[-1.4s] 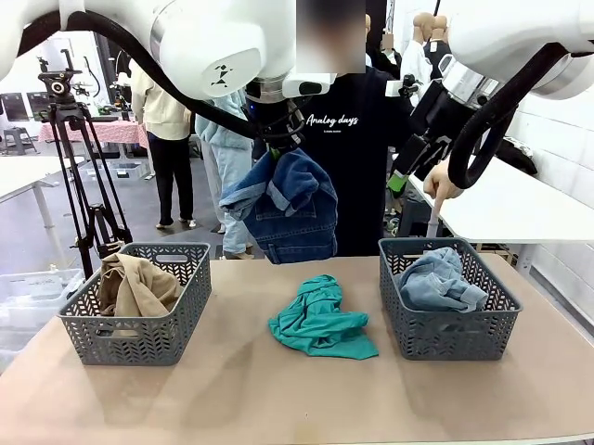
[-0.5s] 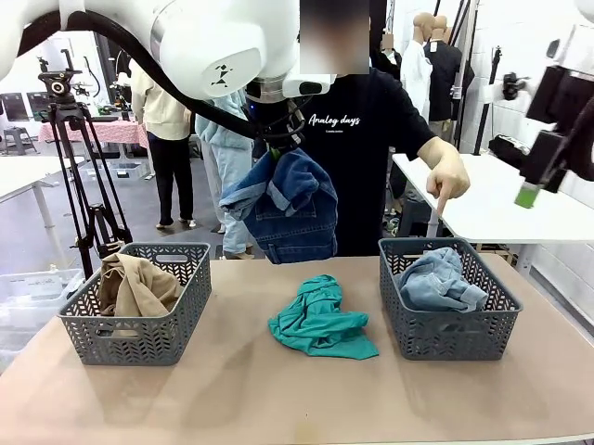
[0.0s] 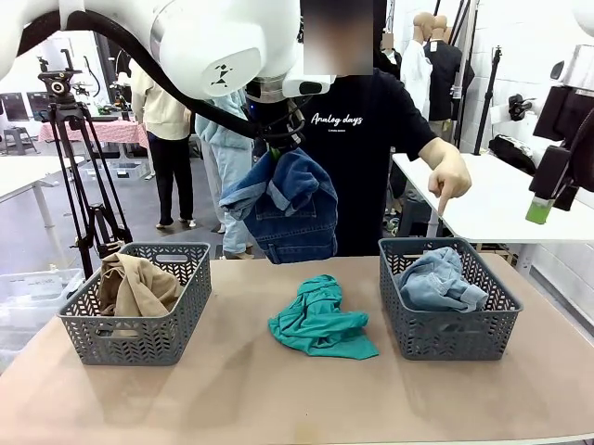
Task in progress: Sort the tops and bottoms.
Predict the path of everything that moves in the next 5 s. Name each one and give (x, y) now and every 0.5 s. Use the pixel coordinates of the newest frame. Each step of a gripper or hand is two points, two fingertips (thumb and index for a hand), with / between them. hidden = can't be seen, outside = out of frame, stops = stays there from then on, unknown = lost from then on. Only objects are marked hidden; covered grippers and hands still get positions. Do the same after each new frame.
dark blue denim shorts: (286, 206) (314, 201) (343, 196) (371, 196) (398, 204) (425, 213) (434, 228) (434, 248) (438, 251) (444, 271) (445, 275)
hand on the right: (436, 194)/(439, 217) (426, 212)/(431, 230) (415, 230)/(423, 243) (408, 241)/(418, 250) outside outside outside outside outside outside outside
robot's left gripper: (277, 154)/(275, 152) (319, 132)/(316, 130) (363, 149)/(361, 148) (366, 146)/(364, 145) (410, 170)/(408, 169) (443, 166)/(440, 165) (422, 195)/(420, 195) (431, 247)/(428, 247) (435, 258)/(433, 257) (453, 302)/(451, 302) (450, 290)/(448, 289)

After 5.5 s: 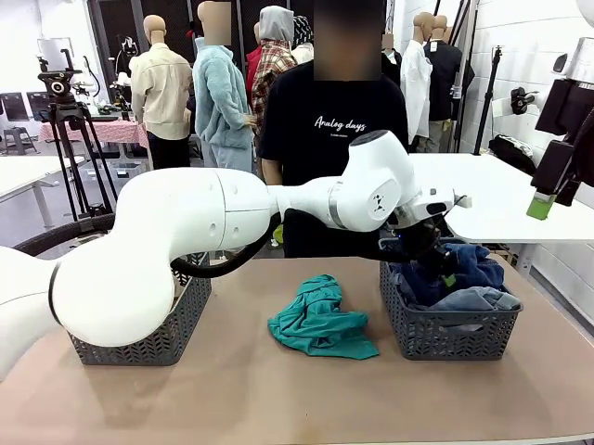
robot's left gripper: (453, 286)/(438, 277) (459, 268)/(431, 255) (461, 269)/(431, 256) (461, 270)/(431, 256) (455, 266)/(425, 251) (419, 247)/(389, 229) (411, 247)/(380, 228) (376, 234)/(346, 215) (304, 231)/(278, 210) (284, 224)/(258, 202) (284, 211)/(256, 193)

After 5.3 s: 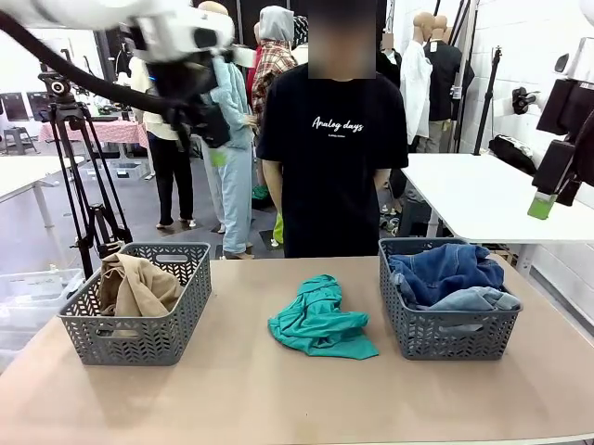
robot's left gripper: (227, 168)/(197, 152) (190, 171)/(159, 153) stops
robot's right gripper: (563, 205)/(537, 216) (563, 205)/(537, 216) (563, 205)/(537, 216) (499, 205)/(487, 221) (408, 232)/(400, 247) (399, 232)/(391, 246) (370, 246)/(360, 265) (332, 284)/(323, 302) (330, 305)/(323, 322) (330, 310)/(327, 331) (332, 316)/(331, 332)

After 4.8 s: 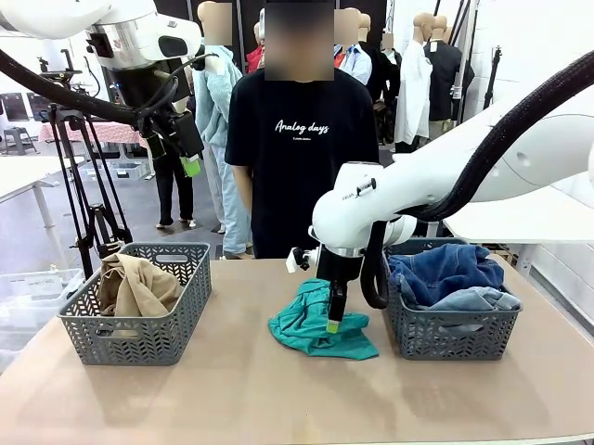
teal shirt: (321, 322) (321, 322) (321, 321) (319, 275) (312, 238) (312, 222) stops
hand on the left: outside outside outside outside outside (249, 267)/(243, 278) (232, 263)/(225, 275) (157, 220)/(151, 227) (133, 186)/(129, 196) (152, 184)/(149, 200) (148, 184)/(143, 203)
robot's right gripper: (332, 312)/(330, 332) (332, 322)/(331, 331) (330, 324)/(330, 325) (328, 228)/(328, 228) (318, 170)/(318, 171) stops

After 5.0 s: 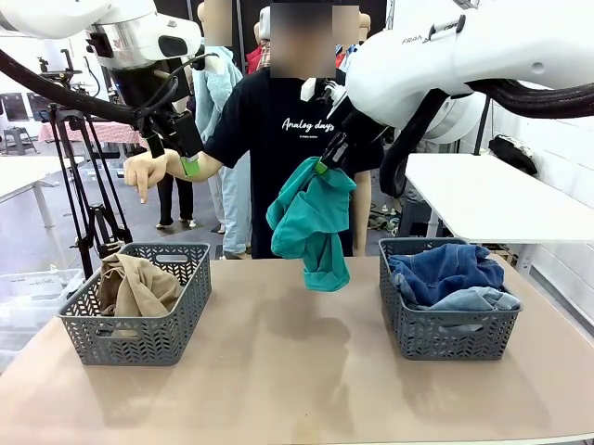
teal shirt: (311, 220) (311, 220) (311, 220) (302, 215) (246, 199) (179, 181) (172, 182) (146, 196) (133, 229) (140, 266) (142, 273)
hand on the left: (148, 184)/(143, 203) (149, 184)/(145, 202) (149, 184)/(145, 202) (149, 185)/(145, 203) (147, 185)/(142, 202) (144, 184)/(138, 200) (152, 187)/(146, 202) (191, 202)/(183, 211) (229, 237)/(220, 243) (247, 264)/(241, 273) (251, 262)/(247, 271)
robot's left gripper: (193, 173)/(162, 156) (121, 148)/(86, 132) (54, 140)/(20, 123) (43, 134)/(6, 116) stops
robot's right gripper: (318, 169)/(318, 170) (319, 169)/(318, 170) (319, 169)/(318, 170) (315, 168)/(315, 169) (232, 128)/(231, 128) (180, 132)/(179, 132) (184, 118)/(183, 118) (148, 124)/(148, 124) (132, 178)/(131, 179) (130, 229)/(130, 229) (134, 237)/(134, 238)

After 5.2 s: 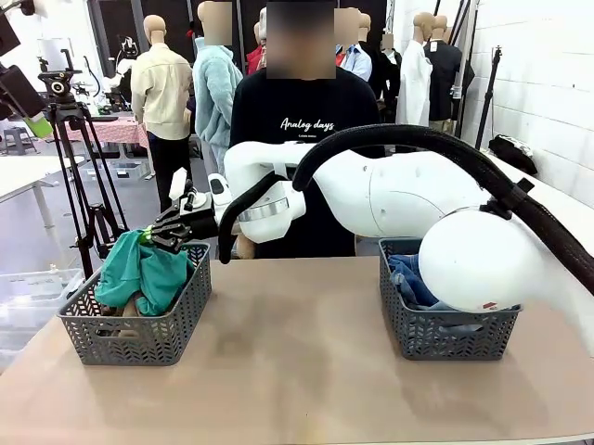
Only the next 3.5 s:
teal shirt: (142, 273) (145, 284) (145, 284) (147, 281) stops
robot's right gripper: (136, 239)/(135, 240) (139, 267)/(139, 267) (138, 242)/(136, 253) (149, 221)/(143, 243) (166, 231)/(157, 248) (174, 246)/(166, 262) (177, 234)/(170, 250) (177, 234)/(169, 250)

